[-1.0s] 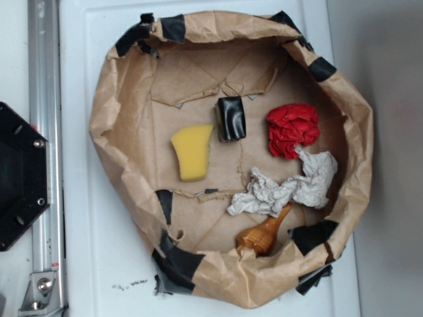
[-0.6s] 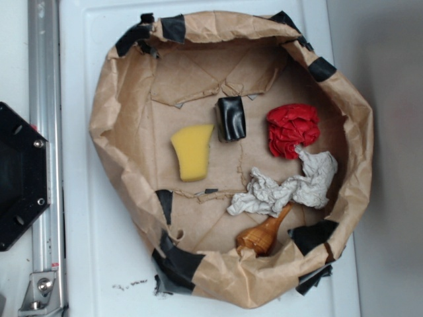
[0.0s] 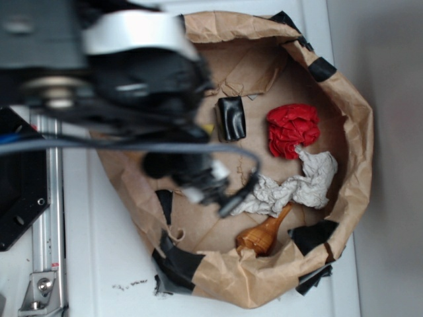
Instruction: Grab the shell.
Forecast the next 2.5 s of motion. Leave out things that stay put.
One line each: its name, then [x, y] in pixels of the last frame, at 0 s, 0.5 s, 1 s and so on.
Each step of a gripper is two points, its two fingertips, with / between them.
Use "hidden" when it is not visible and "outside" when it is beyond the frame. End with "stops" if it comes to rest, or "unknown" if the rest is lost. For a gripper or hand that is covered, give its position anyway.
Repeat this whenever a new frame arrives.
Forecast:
orange-brown spiral shell: [262, 236] [262, 236] [262, 236] [263, 236] [257, 204] [248, 135]
crumpled white paper: [290, 187] [290, 187] [290, 187] hidden [304, 149] [302, 178]
black robot gripper: [193, 190]/[182, 116] [255, 207]/[258, 141] [250, 258]/[251, 201] [267, 253]/[258, 216] [261, 225]/[249, 187] [241, 163]/[235, 114]

